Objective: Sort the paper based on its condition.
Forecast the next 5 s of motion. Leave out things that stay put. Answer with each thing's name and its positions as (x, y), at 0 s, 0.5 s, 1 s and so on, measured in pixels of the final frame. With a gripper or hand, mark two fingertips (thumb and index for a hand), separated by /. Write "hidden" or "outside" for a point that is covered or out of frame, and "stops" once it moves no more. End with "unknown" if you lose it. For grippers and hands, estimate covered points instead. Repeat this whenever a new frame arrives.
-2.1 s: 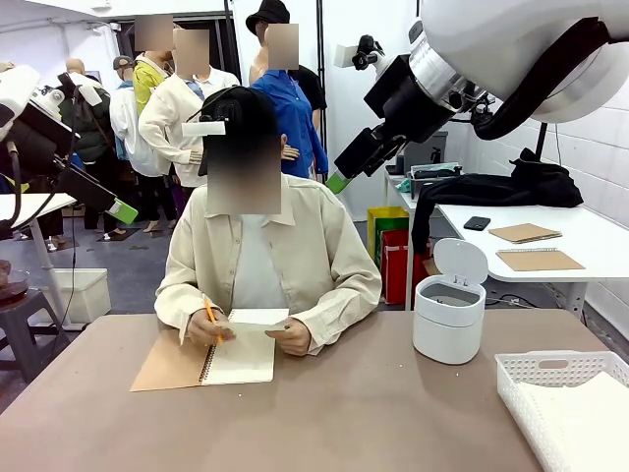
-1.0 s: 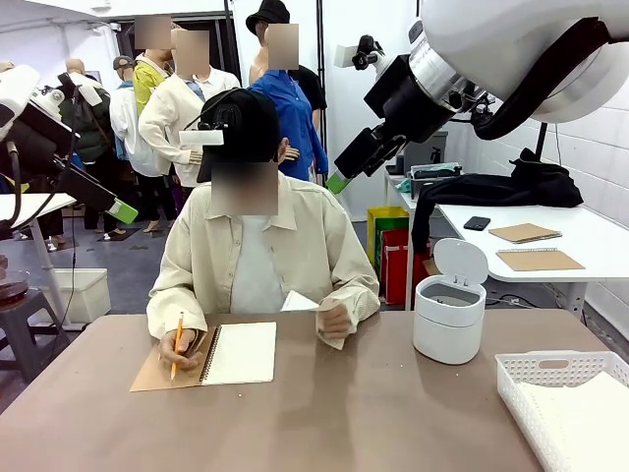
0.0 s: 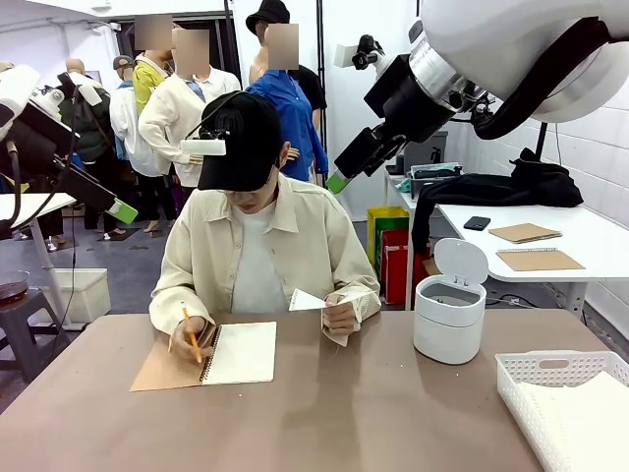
orange pencil: (192, 333) (227, 328) (229, 328) (231, 328) (231, 329) (230, 329) (233, 329) stops
hand on the left: (197, 336)/(198, 355) (233, 331)/(234, 341) (234, 331)/(236, 341) (236, 331)/(237, 340) (236, 331)/(238, 340) (235, 330)/(235, 341) (238, 330)/(239, 339) stops
robot's right gripper: (364, 174)/(332, 188) (370, 188)/(338, 194) (378, 237)/(345, 218) (377, 283)/(339, 255) (379, 281)/(341, 253) (395, 301)/(359, 268) (367, 308)/(342, 265) (351, 314)/(329, 269) (346, 311)/(328, 275) (337, 301)/(330, 288) (334, 295)/(333, 295)

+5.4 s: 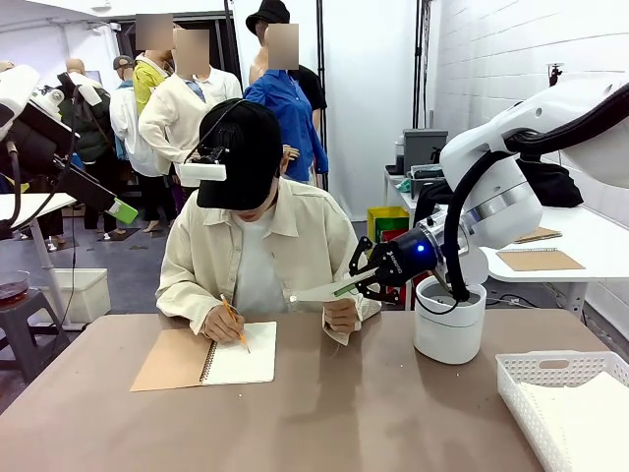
white notebook sheet: (334, 289) (340, 279) (345, 269) (378, 281) (451, 324) (524, 368) (561, 390) (574, 397) (577, 401) (580, 405) (583, 411)
orange pencil: (235, 324) (234, 325) (233, 326) (231, 325) (228, 322) (224, 318) (223, 319) (223, 323) stops
hand on the left: (242, 324)/(242, 334) (240, 326)/(240, 335) (239, 327)/(239, 337) (237, 326)/(236, 336) (233, 324)/(232, 333) (230, 322)/(228, 331) (229, 322)/(226, 331) (229, 324)/(227, 332) (228, 324)/(225, 333) stops
robot's right gripper: (333, 295)/(333, 295) (333, 295)/(333, 295) (335, 275)/(335, 275) (357, 247)/(357, 246) (421, 259)/(420, 258) (505, 325)/(505, 324) (569, 396)/(569, 396) (608, 407)/(607, 407) (606, 418)/(606, 418) (607, 413)/(606, 413) outside/(618, 423)

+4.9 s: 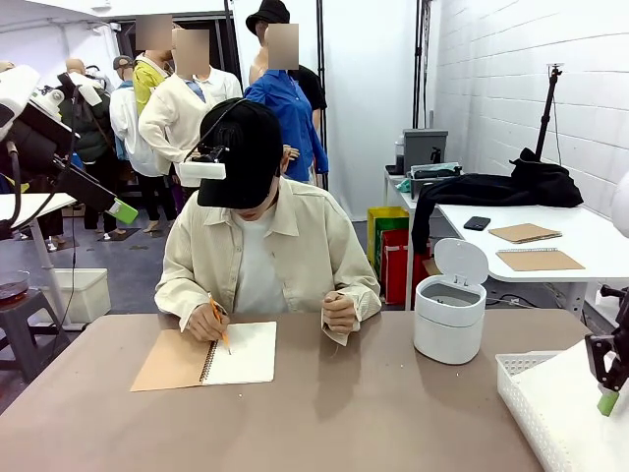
white notebook sheet: (582, 408) (588, 425) stops
white notebook sheet: (242, 352) (242, 352) (242, 352) (242, 352) (242, 349) (242, 346) (243, 343) (250, 333) (256, 324) (255, 318) (241, 319)
orange pencil: (219, 324) (216, 326) (213, 328) (188, 327) (190, 334) (192, 341) (195, 348) (193, 347) (191, 346) (193, 339) (202, 324)
hand on the left: (225, 325)/(222, 334) (222, 328)/(219, 337) (220, 328)/(217, 338) (195, 327)/(189, 339) (197, 334)/(193, 348) (199, 341)/(197, 357) (201, 348)/(200, 366) (200, 346)/(199, 365) (198, 344)/(197, 364) (202, 335)/(203, 353) (213, 316)/(220, 328)
hand on the right: (329, 296)/(324, 306) (329, 296)/(324, 306) (320, 302)/(316, 312) (276, 333)/(278, 345) (271, 335)/(271, 346) (266, 337)/(263, 347) (260, 339)/(255, 348) (270, 332)/(262, 342) (280, 324)/(268, 335) (282, 317)/(271, 330) (271, 310)/(266, 325)
robot's right gripper: outside/(611, 418) outside/(625, 419) outside/(606, 334) (537, 270)/(492, 245) (472, 219)/(436, 209) (410, 182)/(379, 183) (365, 165)/(336, 171) (345, 183)/(317, 190) stops

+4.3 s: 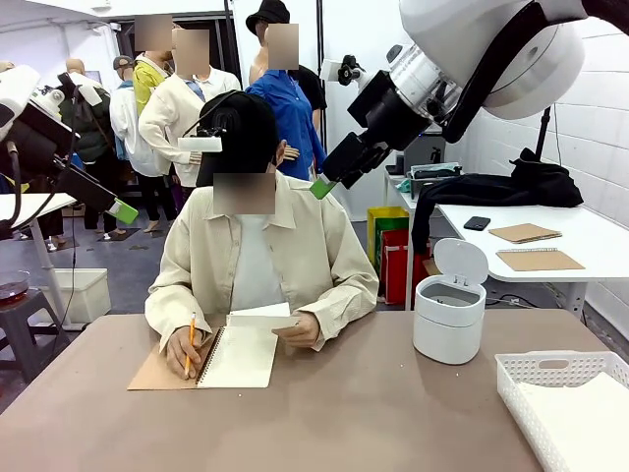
white notebook sheet: (260, 318) (246, 318) (260, 314) (292, 307) (324, 299) (329, 300) (336, 297) (338, 297) stops
orange pencil: (190, 345) (199, 330) (198, 323) (190, 323) (182, 323) (204, 324) (223, 327) (229, 328) (232, 329) stops
hand on the left: (198, 343)/(197, 363) (209, 324)/(213, 338) (208, 316)/(214, 329) (200, 316)/(205, 329) (191, 317)/(195, 329) (208, 323)/(212, 335) (226, 328)/(228, 338) (233, 329)/(234, 339) (237, 330)/(237, 340) stops
hand on the right: (286, 320)/(272, 331) (275, 313)/(268, 327) (282, 307)/(277, 322) (300, 303)/(294, 316) (319, 299)/(312, 311) (323, 298)/(316, 311) (326, 296)/(320, 308) stops
robot's right gripper: (343, 187)/(315, 194) (343, 187)/(315, 194) (343, 187)/(315, 194) (343, 187)/(315, 194) (343, 187)/(315, 194) (343, 187)/(315, 194) (348, 223)/(315, 210) (368, 251)/(338, 221) (375, 264)/(348, 228) (390, 283)/(363, 242) (384, 301)/(357, 259)

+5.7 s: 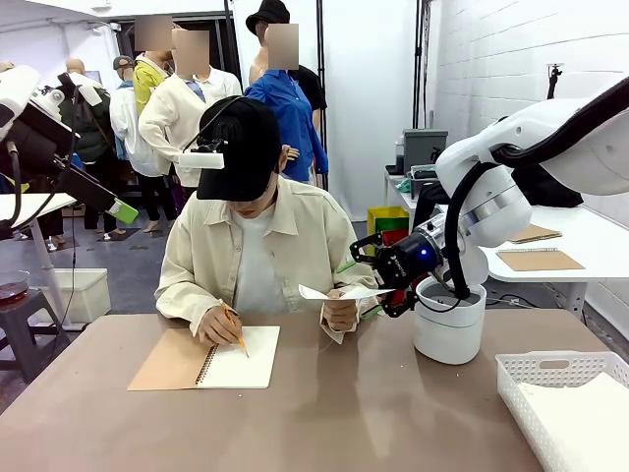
white notebook sheet: (343, 293) (343, 292) (344, 284) (356, 269) (403, 256) (471, 240) (527, 276) (572, 349) (574, 365) (575, 375) (573, 387)
orange pencil: (234, 328) (232, 328) (230, 328) (229, 328) (228, 328) (223, 328) (223, 329) (227, 331) (223, 334) stops
hand on the left: (240, 328)/(240, 338) (238, 329)/(238, 339) (236, 329)/(236, 339) (235, 329)/(235, 339) (233, 329)/(233, 339) (228, 329)/(227, 339) (228, 331)/(226, 340) (232, 332)/(232, 342) (228, 335)/(227, 345) stops
robot's right gripper: (361, 318)/(337, 276) (354, 311)/(339, 285) (348, 294)/(346, 291) (354, 266)/(354, 265) (394, 241)/(394, 241) (472, 220)/(472, 220) (540, 264)/(540, 264) (565, 339)/(564, 339) (565, 349)/(564, 349) (570, 361)/(569, 361) (582, 382)/(581, 382)

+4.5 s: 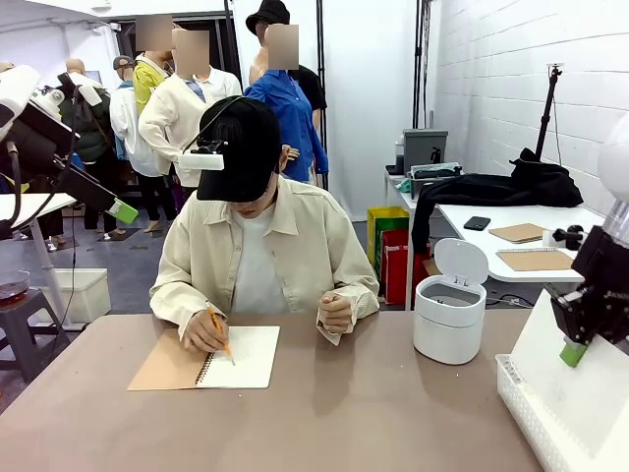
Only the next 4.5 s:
white notebook sheet: (575, 375) (573, 387) (570, 400) (571, 403) (576, 406) (580, 412) (581, 424) stops
orange pencil: (220, 333) (219, 332) (218, 331) (226, 329) (229, 330) (219, 331) (182, 339) (178, 341) (174, 342) (183, 336)
hand on the left: (226, 335)/(225, 344) (224, 334)/(223, 343) (223, 332)/(222, 342) (231, 331)/(231, 340) (234, 331)/(234, 341) (225, 333)/(225, 344) (188, 341)/(189, 353) (181, 341)/(182, 354) (174, 340)/(170, 351) (187, 338)/(191, 348)
hand on the right: (325, 297)/(321, 306) (325, 297)/(321, 306) (325, 297)/(321, 306) (325, 297)/(321, 306) (324, 297)/(320, 306) (310, 310)/(306, 321) (256, 362)/(254, 381) (254, 364)/(251, 380) (255, 361)/(256, 371) (253, 362)/(255, 369)
robot's right gripper: (570, 361)/(569, 361) (582, 382)/(581, 382) (573, 401)/(573, 401) (575, 400)/(570, 399) (621, 396)/(583, 391) outside/(590, 357) outside/(595, 299) outside/(594, 302) (604, 252)/(554, 263) (504, 158)/(468, 177)

